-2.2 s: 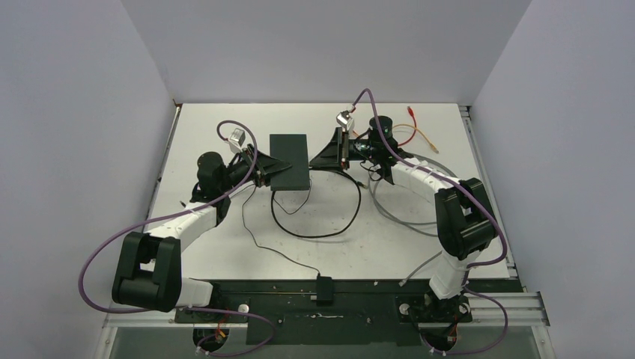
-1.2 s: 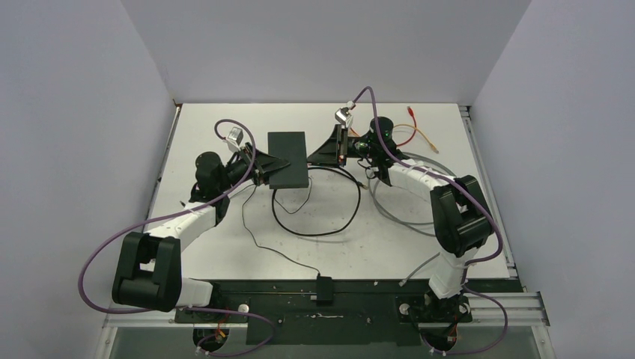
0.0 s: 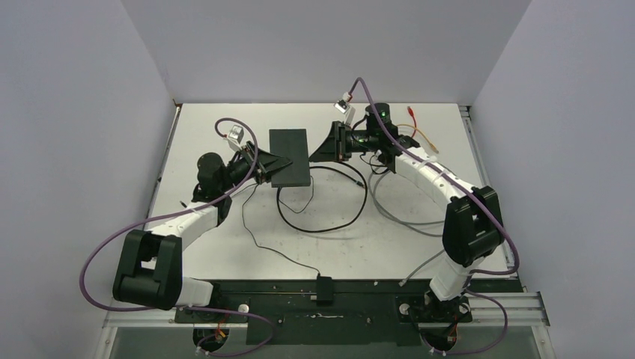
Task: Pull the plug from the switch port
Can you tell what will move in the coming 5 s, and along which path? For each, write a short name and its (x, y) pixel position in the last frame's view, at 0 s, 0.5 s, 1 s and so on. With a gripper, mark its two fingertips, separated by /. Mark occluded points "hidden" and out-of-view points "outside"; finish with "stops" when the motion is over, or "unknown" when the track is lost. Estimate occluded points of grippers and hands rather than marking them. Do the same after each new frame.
dark grey network switch: (290, 158) (291, 157) (287, 148) (275, 135) (277, 140) (280, 154) (272, 165) (257, 177) (244, 191) (244, 200) (246, 203)
black ethernet cable: (323, 195) (324, 195) (328, 196) (331, 197) (333, 193) (343, 171) (347, 155) (349, 144) (362, 126) (382, 108) (382, 115)
thin black power cord: (278, 218) (278, 218) (278, 217) (279, 215) (279, 215) (281, 211) (284, 204) (290, 195) (305, 185) (326, 178) (334, 178)
robot's left gripper: (291, 162)/(291, 159) (292, 160)/(292, 158) (295, 160)/(295, 158) (275, 140)/(273, 144) (282, 143)/(281, 146) (284, 160)/(287, 160) (270, 172)/(275, 170) (255, 182)/(260, 179) (244, 199)/(249, 195) (244, 205)/(250, 202) (247, 210)/(252, 207)
robot's right gripper: (311, 159)/(314, 159) (313, 159)/(315, 159) (318, 161)/(320, 160) (334, 164)/(336, 164) (334, 155)/(337, 155) (348, 108)/(351, 108) (358, 88)/(361, 88) (357, 73)/(361, 73) (370, 48)/(374, 49) (423, 6)/(427, 7) (418, 33)/(422, 35)

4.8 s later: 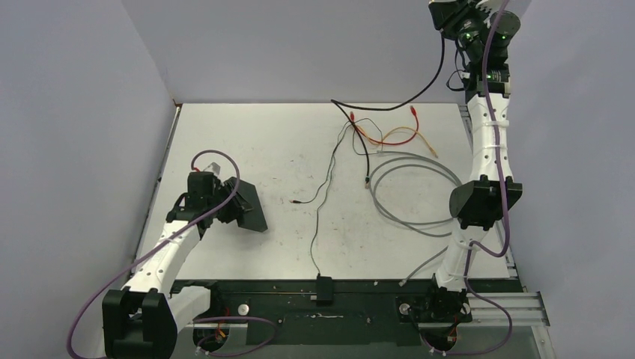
black ethernet cable: (389, 103) (368, 140) (363, 149) (359, 158) (358, 163) (359, 170) (364, 178) (360, 179) (348, 175) stops
robot's left gripper: (246, 211)/(251, 207) (247, 207)/(252, 203) (244, 209)/(254, 202) (231, 207)/(248, 199) (221, 199)/(247, 188) (237, 172)/(260, 166) (248, 151)/(268, 152) (248, 155)/(268, 155) (248, 155)/(268, 154) (245, 160)/(264, 155) (236, 173)/(256, 166)
robot's right gripper: (431, 5)/(435, 7) (397, 82)/(400, 84) (382, 102)/(386, 103) (375, 128)/(379, 129) (373, 135)/(377, 137) (381, 148)/(385, 149) (398, 170)/(402, 172) (406, 179)/(412, 183) (403, 173)/(422, 184) (379, 172)/(403, 181) (368, 163)/(394, 167)

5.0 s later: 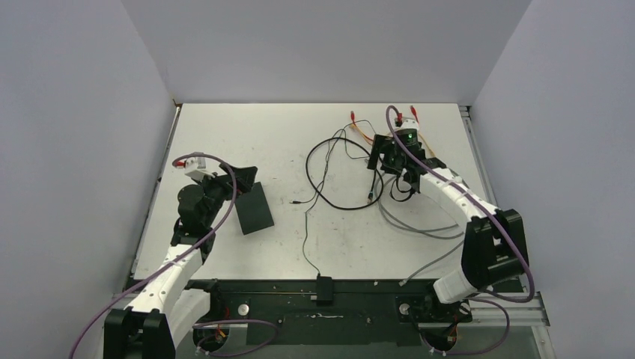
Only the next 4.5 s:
robot's left gripper: (234, 174)/(255, 167) (207, 187)/(235, 180) (201, 203)/(230, 195) (202, 199)/(231, 194) (209, 188)/(237, 185) stops
robot's right gripper: (371, 161)/(397, 165) (393, 168)/(420, 175) (416, 183)/(443, 193) (421, 191)/(448, 202) (419, 181)/(445, 189) (409, 183)/(436, 186) stops

